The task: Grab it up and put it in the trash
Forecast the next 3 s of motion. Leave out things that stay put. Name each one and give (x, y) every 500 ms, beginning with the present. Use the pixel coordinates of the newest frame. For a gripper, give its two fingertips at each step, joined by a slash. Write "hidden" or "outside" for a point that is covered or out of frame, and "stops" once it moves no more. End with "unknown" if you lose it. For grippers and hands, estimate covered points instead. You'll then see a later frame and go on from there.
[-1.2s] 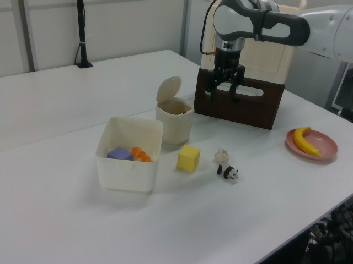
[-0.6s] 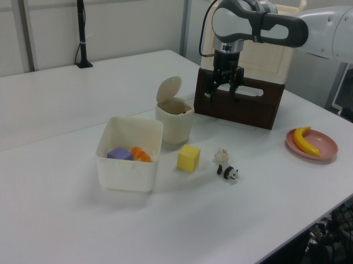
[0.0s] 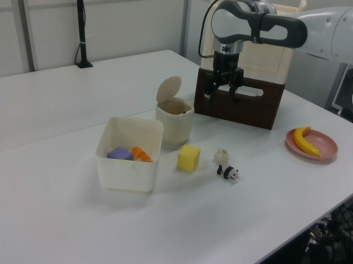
crumpled white paper: (222, 156) (222, 156) (222, 156) (222, 154) (218, 136) (201, 91) hidden
gripper: (230, 100)/(209, 105) (234, 117)/(215, 124) (228, 140)/(211, 149) (227, 152)/(217, 158) (220, 138)/(218, 139) (200, 89)/(198, 89) (190, 97)/(178, 99)

